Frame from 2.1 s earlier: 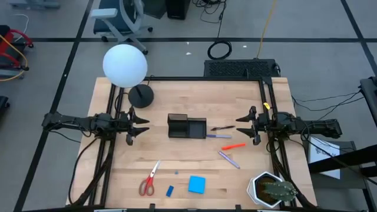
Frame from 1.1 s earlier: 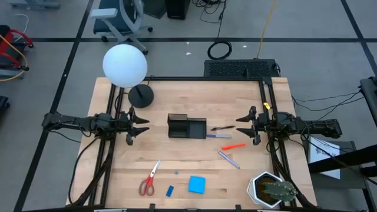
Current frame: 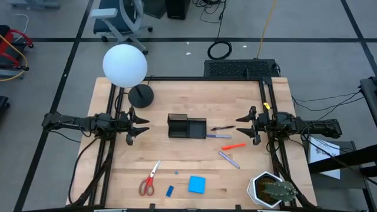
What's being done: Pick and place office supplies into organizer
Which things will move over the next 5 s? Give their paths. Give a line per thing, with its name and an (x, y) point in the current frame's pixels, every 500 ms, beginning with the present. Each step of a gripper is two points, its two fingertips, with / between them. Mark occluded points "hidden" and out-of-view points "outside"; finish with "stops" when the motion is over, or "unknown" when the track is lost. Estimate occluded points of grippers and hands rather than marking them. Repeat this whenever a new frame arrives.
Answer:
robot's left gripper: (150, 123)/(149, 128) (150, 123)/(149, 128) (150, 123)/(149, 128) (150, 123)/(149, 128) (149, 122)/(148, 126) (136, 106)/(133, 109) (133, 100)/(130, 101) (114, 83)/(109, 86) (112, 64)/(108, 69) (125, 60)/(123, 64) (128, 60)/(126, 65)
robot's right gripper: (236, 130)/(235, 122) (236, 130)/(235, 122) (235, 128)/(235, 120) (237, 125)/(236, 118) (248, 111)/(244, 107) (250, 101)/(247, 99) (254, 94)/(251, 94) (276, 85)/(270, 83) (275, 71)/(272, 64) (247, 76)/(249, 69) (233, 105)/(236, 97)

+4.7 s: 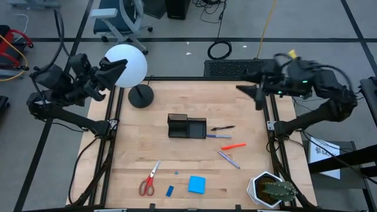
robot's right gripper: (237, 87)/(240, 79) (236, 114)/(237, 105) (237, 131)/(236, 122) (238, 142)/(236, 134) (234, 145)/(232, 137) (233, 146)/(231, 138) (232, 153)/(230, 145) (233, 152)/(231, 145) (229, 151)/(228, 144) (230, 151)/(228, 146) (229, 150)/(229, 147)

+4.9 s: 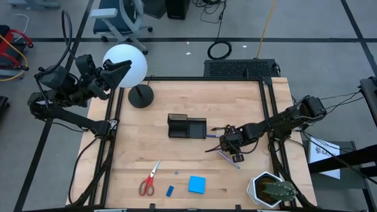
orange marker: hidden (233, 146) (233, 146) (219, 135) (206, 124) (195, 114) (185, 110) (179, 106) (179, 111) (176, 122) (176, 122)
robot's right gripper: (230, 150)/(229, 146) (229, 149)/(229, 148) (226, 147)/(226, 145) (215, 137)/(215, 135) (202, 119)/(202, 118) (192, 109)/(192, 108) (180, 102)/(180, 101) (176, 103)/(176, 102) (176, 104)/(177, 102) (176, 105)/(177, 102) (187, 106)/(188, 103)

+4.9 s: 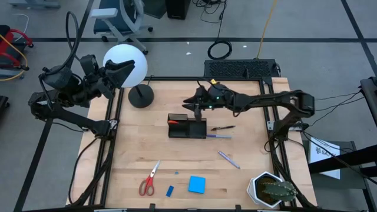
grey pen with purple cap: (219, 136) (219, 136) (219, 136) (219, 136) (219, 136) (219, 137) (221, 136) (223, 136) (224, 135) (219, 132) (210, 124)
robot's right gripper: (183, 105)/(183, 102) (208, 114)/(209, 110) (217, 128)/(217, 124) (217, 133)/(217, 129) (216, 136)/(216, 132) (219, 140)/(219, 136) (220, 139)/(220, 138) (220, 139)/(220, 138) (221, 136)/(221, 135) (214, 133)/(214, 132) (203, 123)/(203, 122)

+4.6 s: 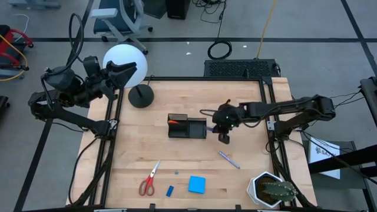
grey pen with purple cap: (219, 132) (208, 122) (197, 113) (187, 108) (178, 107) (176, 108) (176, 112) (176, 120) stops
robot's right gripper: (212, 131)/(213, 130) (201, 120)/(201, 119) (195, 109)/(195, 108) (184, 105)/(184, 104) (176, 103)/(176, 103) (173, 105)/(173, 104) (173, 106)/(174, 104) (179, 111)/(180, 109) (197, 115)/(197, 112) (223, 124)/(223, 121) (223, 125)/(222, 122)

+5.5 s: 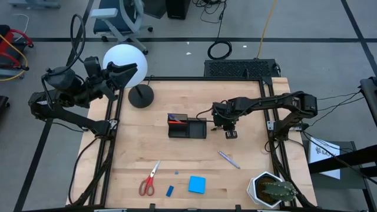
black pen: (223, 128) (223, 128) (223, 128) (223, 128) (223, 128) (224, 127) (226, 126) (222, 121) (208, 109) (198, 95) (199, 90)
robot's left gripper: (137, 64)/(137, 68) (137, 64)/(137, 68) (137, 64)/(137, 68) (137, 64)/(137, 68) (137, 64)/(137, 68) (137, 64)/(137, 68) (137, 64)/(137, 68) (137, 64)/(137, 68) (137, 64)/(137, 68) (147, 74)/(148, 78) (176, 86)/(178, 91)
robot's right gripper: (225, 129)/(224, 126) (223, 126)/(222, 123) (228, 129)/(227, 127) (227, 130)/(227, 128) (227, 129)/(227, 129) (227, 129)/(227, 128) (230, 126)/(230, 125) (229, 123)/(229, 122) (209, 113)/(209, 112) (198, 98)/(198, 98) (199, 97)/(199, 96)

